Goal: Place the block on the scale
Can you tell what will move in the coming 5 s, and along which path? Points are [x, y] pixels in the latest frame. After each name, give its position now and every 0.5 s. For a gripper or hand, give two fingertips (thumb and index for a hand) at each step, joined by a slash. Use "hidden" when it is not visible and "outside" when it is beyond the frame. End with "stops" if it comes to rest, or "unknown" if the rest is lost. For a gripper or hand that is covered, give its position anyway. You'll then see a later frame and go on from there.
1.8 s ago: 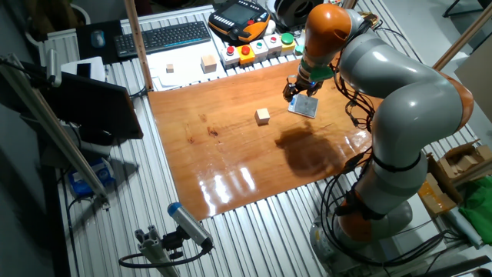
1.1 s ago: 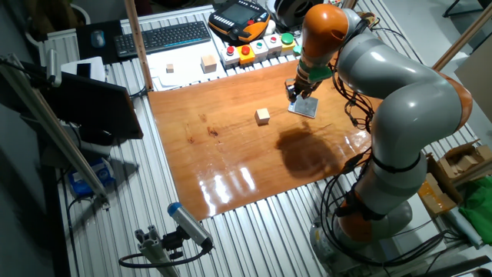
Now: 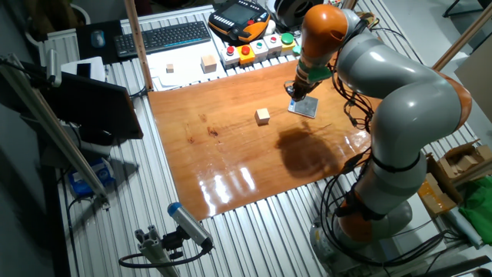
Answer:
gripper: [296, 99]/[296, 99] [294, 100]/[294, 100] [288, 102]/[288, 102] [283, 106]/[283, 106] [280, 107]/[280, 107] [278, 109]/[278, 109] [272, 113]/[272, 113] stops

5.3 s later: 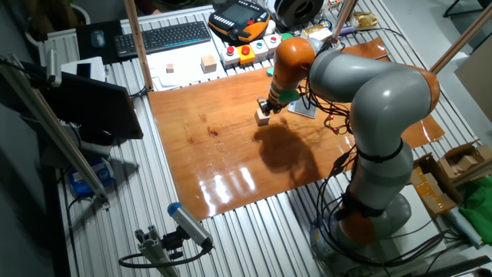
gripper: [267, 113]/[272, 112] [261, 112]/[274, 110] [256, 113]/[273, 110] [255, 114]/[271, 111] [254, 114]/[270, 111] [253, 115]/[269, 112] [252, 116]/[268, 113] [252, 117]/[268, 114] [254, 117]/[267, 114] [257, 117]/[267, 114] [261, 114]/[272, 111]

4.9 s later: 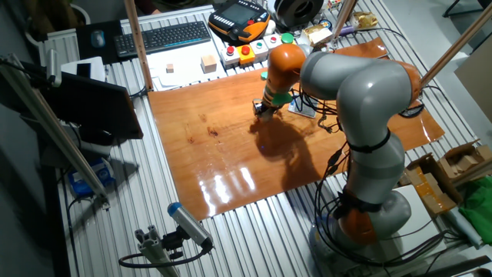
light wooden block: [266, 114] [276, 110] [284, 107] [288, 106] [290, 106] [290, 105] [291, 106] [295, 103] [303, 102] stops
gripper: [260, 114]/[270, 112] [269, 110]/[279, 107] [277, 108]/[287, 105] [280, 108]/[291, 105] [281, 108]/[291, 105] [281, 108]/[291, 105] [281, 108]/[291, 105] [287, 105]/[297, 102] [294, 102]/[304, 99] [299, 100]/[308, 97] [301, 100]/[310, 97]

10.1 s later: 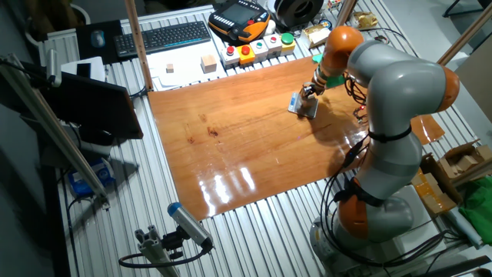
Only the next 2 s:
human hand: outside outside outside [165, 21]/[174, 24] [175, 28]/[183, 28]
gripper: [302, 98]/[314, 94] [301, 96]/[311, 94] [299, 97]/[306, 95] [301, 99]/[301, 99] [305, 99]/[305, 99]

